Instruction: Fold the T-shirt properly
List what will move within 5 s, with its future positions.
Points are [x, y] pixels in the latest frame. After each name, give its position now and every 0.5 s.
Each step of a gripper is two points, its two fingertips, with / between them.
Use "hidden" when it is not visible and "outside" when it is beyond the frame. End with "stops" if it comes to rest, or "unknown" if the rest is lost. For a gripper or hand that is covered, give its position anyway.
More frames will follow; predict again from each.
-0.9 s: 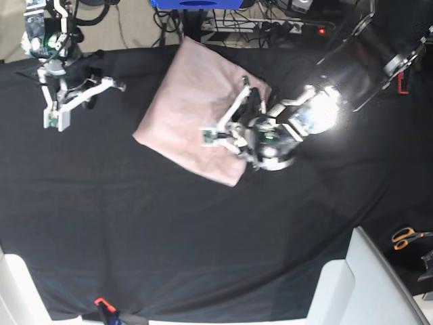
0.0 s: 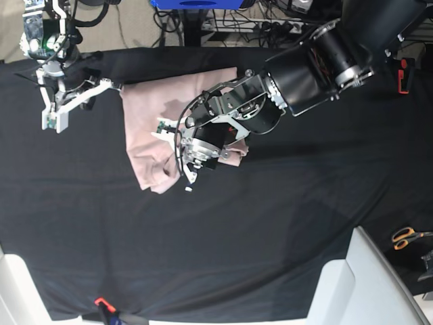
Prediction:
pink folded T-shirt: [182, 127] [179, 128] [178, 129] [179, 135] stops
robot's left gripper: [203, 153]/[204, 150] [196, 157]/[197, 154] [194, 155]/[195, 152] [190, 195]/[202, 165] [182, 272]/[185, 223] [195, 133]/[195, 133] [198, 98]/[198, 98] [213, 89]/[213, 88] [227, 95]/[227, 94] [269, 72]/[269, 72] outside
robot's right gripper: [88, 111]/[88, 111] [89, 108]/[88, 108] [88, 109]/[88, 109] [88, 112]/[88, 112] [91, 112]/[91, 111] [153, 98]/[152, 98] [162, 101]/[161, 101] [143, 101]/[143, 101] [141, 100]/[141, 100] [112, 84]/[112, 84] outside

